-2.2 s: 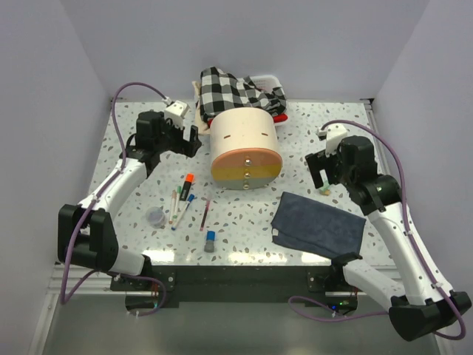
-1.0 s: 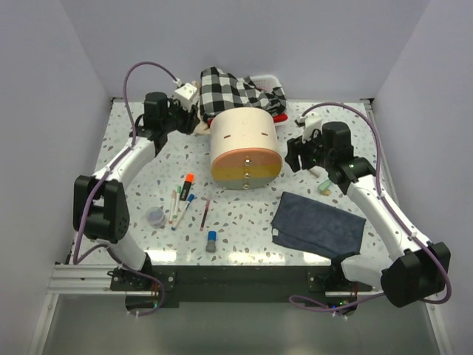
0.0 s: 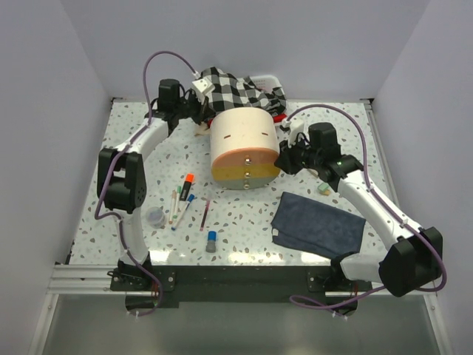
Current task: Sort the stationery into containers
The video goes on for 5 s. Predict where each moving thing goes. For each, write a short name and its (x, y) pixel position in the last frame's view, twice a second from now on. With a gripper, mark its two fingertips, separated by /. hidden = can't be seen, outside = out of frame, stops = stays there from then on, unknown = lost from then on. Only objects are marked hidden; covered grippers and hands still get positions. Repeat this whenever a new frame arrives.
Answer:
grey-green drawer with knob: (246, 183) (254, 183) (260, 183) stops
robot's left gripper: (216, 112)/(216, 112) (216, 125)/(216, 125) (213, 134)/(213, 134) (194, 131)/(205, 141) (177, 139)/(194, 148) (172, 134)/(191, 142) (172, 134)/(190, 141) (173, 138)/(191, 144) stops
robot's right gripper: (275, 163)/(277, 162) (281, 156)/(284, 155) (284, 155)/(288, 153) (285, 181)/(298, 170) (274, 188)/(282, 180) (260, 192)/(267, 185) (261, 189)/(267, 183) (260, 189)/(265, 184) (263, 186)/(267, 183) (260, 186)/(265, 183) (259, 187)/(265, 183)

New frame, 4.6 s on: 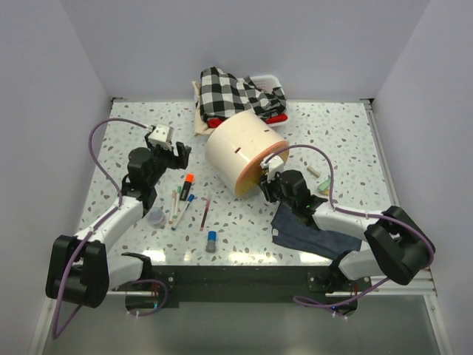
robot's left gripper: (171, 142)/(190, 147) (171, 141)/(190, 146) (169, 146)/(188, 151) (170, 151)/(188, 156) (170, 151)/(189, 155) (171, 151)/(189, 155) (188, 159)/(201, 163) (203, 160)/(203, 160) (196, 138)/(196, 138) (203, 142)/(203, 142) (206, 146)/(206, 146)
robot's right gripper: (260, 186)/(264, 183) (258, 188)/(265, 183) (263, 196)/(271, 191) (261, 193)/(268, 189) (260, 189)/(266, 185) (259, 187)/(265, 185) (275, 174)/(281, 173) (285, 165)/(290, 164) (286, 153)/(291, 153) (287, 156)/(291, 155) (284, 156)/(289, 155)

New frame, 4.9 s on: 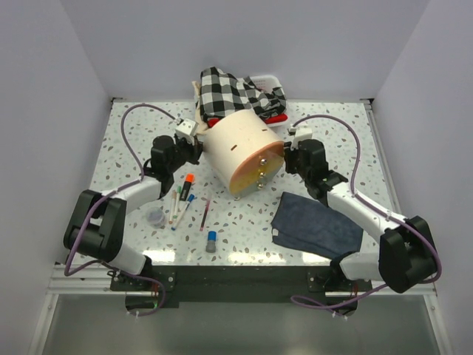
robot's left gripper: (206, 144)/(206, 144) (208, 152)/(208, 152) (180, 154)/(197, 157) (181, 153)/(198, 157) (180, 150)/(198, 155) (180, 150)/(198, 155) (180, 152)/(198, 158) (178, 154)/(197, 160) (178, 157)/(197, 163) (180, 156)/(199, 161) (174, 148)/(193, 153)
robot's right gripper: (284, 157)/(289, 156) (284, 153)/(289, 152) (279, 179)/(290, 171) (266, 187)/(272, 180) (258, 191)/(263, 183) (263, 188)/(269, 181) (264, 188)/(270, 180) (262, 192)/(269, 182) (260, 187)/(269, 179) (267, 192)/(276, 185) (273, 190)/(284, 179)

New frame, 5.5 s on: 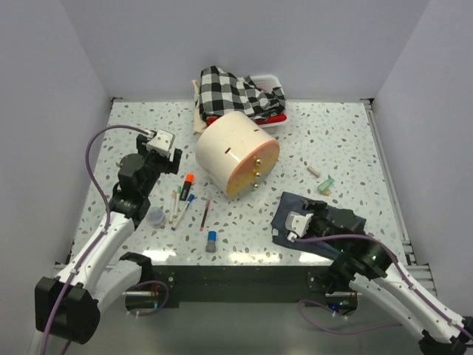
grey-green drawer with knob: (252, 183) (252, 183) (252, 183) (252, 183) (252, 183) (252, 183) (252, 183) (255, 184) (259, 186) stops
robot's left gripper: (157, 140)/(179, 149) (159, 149)/(180, 159) (164, 149)/(185, 159) (168, 154)/(188, 163) (169, 154)/(189, 163) (170, 157)/(190, 165) (170, 160)/(190, 167) (170, 161)/(190, 168) (170, 161)/(190, 169) (169, 162)/(189, 170) (166, 158)/(187, 167)
robot's right gripper: (292, 216)/(298, 199) (282, 211)/(282, 205) (269, 217)/(267, 212) (254, 190)/(254, 185) (255, 189)/(255, 184) (254, 191)/(254, 185) (253, 188)/(253, 184) (258, 192)/(258, 188) (270, 199)/(270, 195) (275, 206)/(275, 195) (287, 205)/(297, 188)

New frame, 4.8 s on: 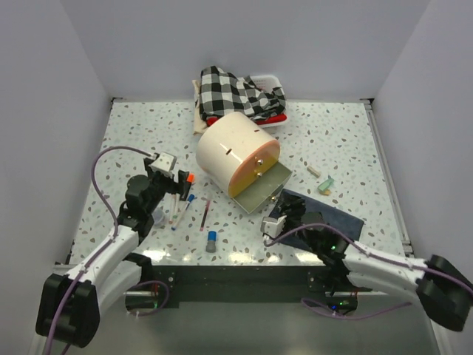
beige oblong eraser: (313, 172) (313, 172) (313, 172) (313, 172) (313, 172) hidden hidden hidden hidden hidden (269, 187)
robot's left gripper: (167, 163)/(188, 172) (163, 150)/(185, 160) (157, 151)/(180, 162) (151, 156)/(176, 166) (144, 142)/(169, 149) (146, 130)/(170, 137) (146, 130)/(170, 137) (148, 133)/(172, 142) (147, 137)/(171, 145) stops
robot's right gripper: (278, 206)/(281, 193) (291, 196)/(305, 177) (291, 150)/(314, 137) (315, 141)/(337, 134) (310, 169)/(322, 162) (313, 173)/(322, 167) (315, 173)/(316, 173) (302, 172)/(303, 171) (284, 180)/(284, 180) (276, 186)/(274, 175) (305, 171)/(309, 162)

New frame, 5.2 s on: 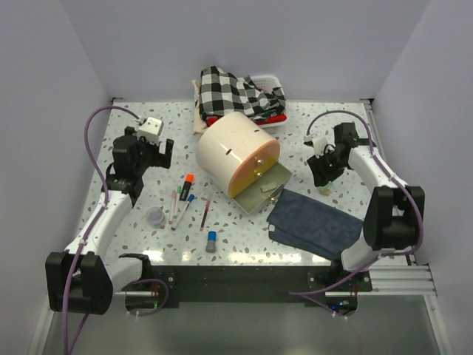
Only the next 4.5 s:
small mint-green highlighter: (325, 184) (325, 184) (326, 184) (326, 183) (317, 173) (305, 161) (288, 167) (276, 174) (266, 182) (265, 183)
robot's right gripper: (315, 185)/(322, 179) (313, 173)/(327, 175) (317, 179)/(330, 185) (320, 181)/(331, 187) (324, 180)/(329, 183) (302, 156)/(307, 157) (280, 164)/(285, 166) (274, 168)/(282, 171) (289, 167)/(299, 168) (319, 198)/(325, 188)

